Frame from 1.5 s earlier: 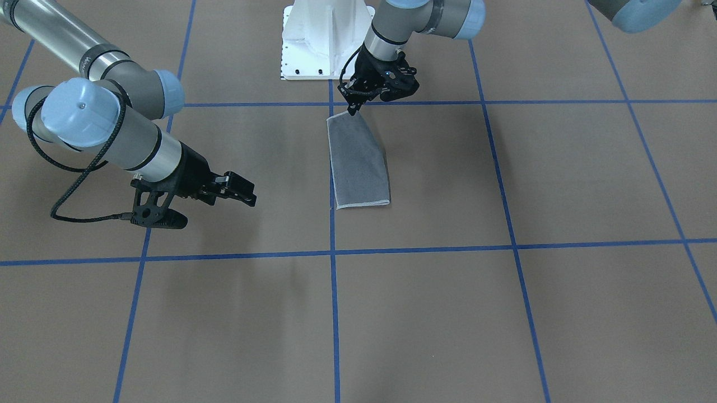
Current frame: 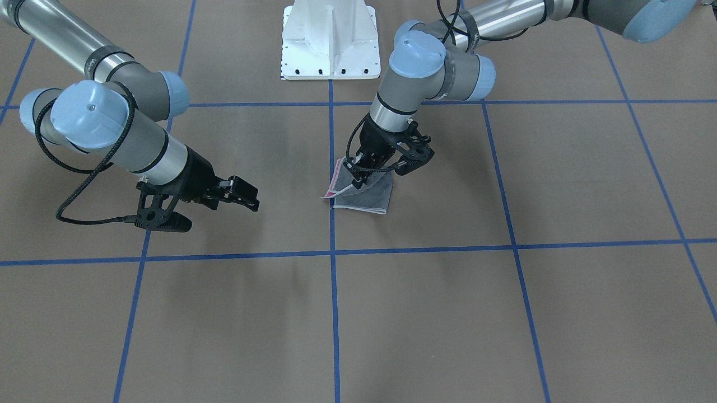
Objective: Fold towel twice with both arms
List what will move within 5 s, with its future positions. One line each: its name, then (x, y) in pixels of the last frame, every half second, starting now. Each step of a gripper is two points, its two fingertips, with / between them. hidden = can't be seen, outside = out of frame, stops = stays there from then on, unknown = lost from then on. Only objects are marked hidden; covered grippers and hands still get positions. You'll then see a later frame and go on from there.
grey and pink towel: (362, 188) (366, 190) (369, 191) (373, 193) (377, 195) (380, 197) stops
robot's left gripper: (357, 187)/(356, 187) (371, 191)/(371, 191) (376, 193)/(375, 193) (383, 195)/(382, 195) (390, 197)/(389, 198) (393, 200)/(393, 201) (406, 207)/(399, 213) (418, 209)/(400, 225) (409, 194)/(385, 214) (394, 192)/(368, 212) (393, 201)/(368, 221)

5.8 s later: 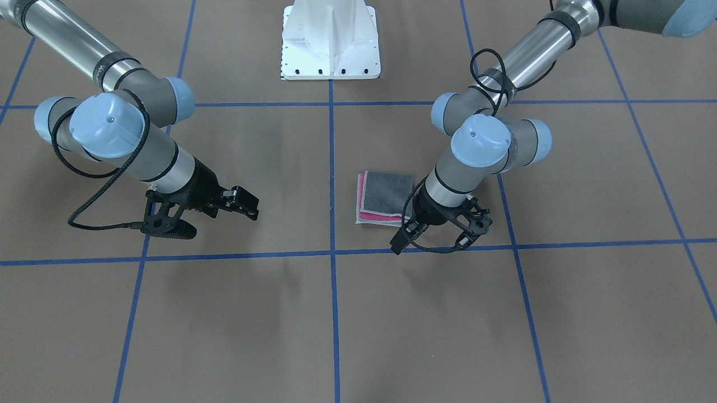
robot's left gripper: (419, 230)/(395, 251) (416, 222)/(391, 243) (422, 199)/(398, 217) (497, 196)/(470, 207) (615, 198)/(581, 201) outside/(687, 178) outside outside outside stops
robot's right gripper: (256, 218)/(219, 216) (256, 218)/(219, 216) (257, 219)/(219, 217) (222, 233)/(181, 232) (128, 239)/(77, 242) (19, 221)/outside outside outside outside outside outside

